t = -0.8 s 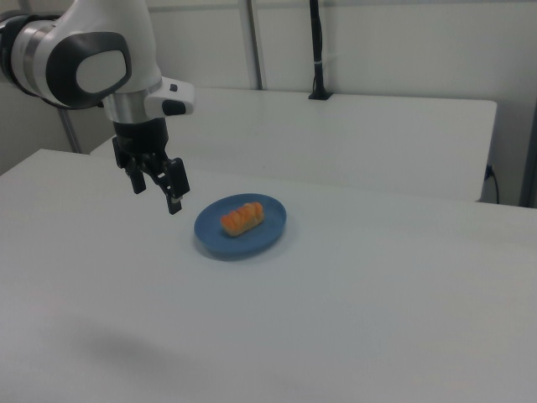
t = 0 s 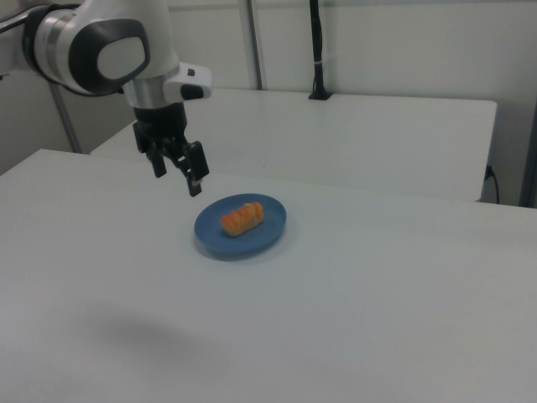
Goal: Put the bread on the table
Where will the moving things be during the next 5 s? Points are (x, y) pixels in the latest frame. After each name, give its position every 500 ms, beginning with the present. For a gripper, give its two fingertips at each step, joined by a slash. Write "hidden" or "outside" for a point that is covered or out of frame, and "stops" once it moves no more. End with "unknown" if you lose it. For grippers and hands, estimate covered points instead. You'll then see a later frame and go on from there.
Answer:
golden bread roll: (243, 218) (243, 218) (243, 218) (243, 218) (243, 218) (244, 215) (243, 203) (221, 167) (160, 155) (96, 180) (35, 212)
gripper: (196, 193)/(165, 176) (241, 172)/(212, 156) (246, 200)/(223, 182) (257, 221)/(233, 205) (251, 227)/(230, 210) (247, 225)/(239, 219) (249, 207)/(245, 205) (235, 167)/(232, 166) (161, 160)/(158, 158) (84, 178)/(80, 177) (20, 216)/(17, 215)

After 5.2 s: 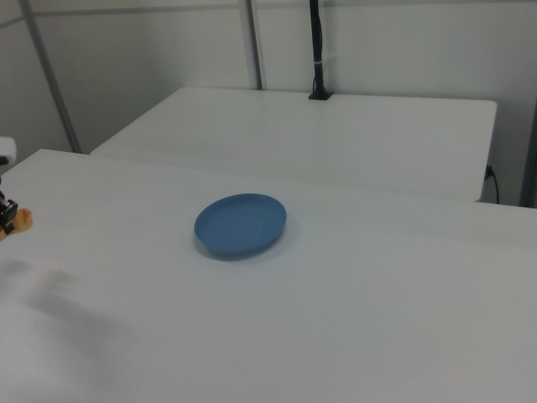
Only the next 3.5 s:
golden bread roll: (10, 225) (2, 255) (0, 277) stops
gripper: (10, 231)/(6, 230) outside outside outside outside outside (38, 204)/(13, 196) (135, 189)/(106, 182)

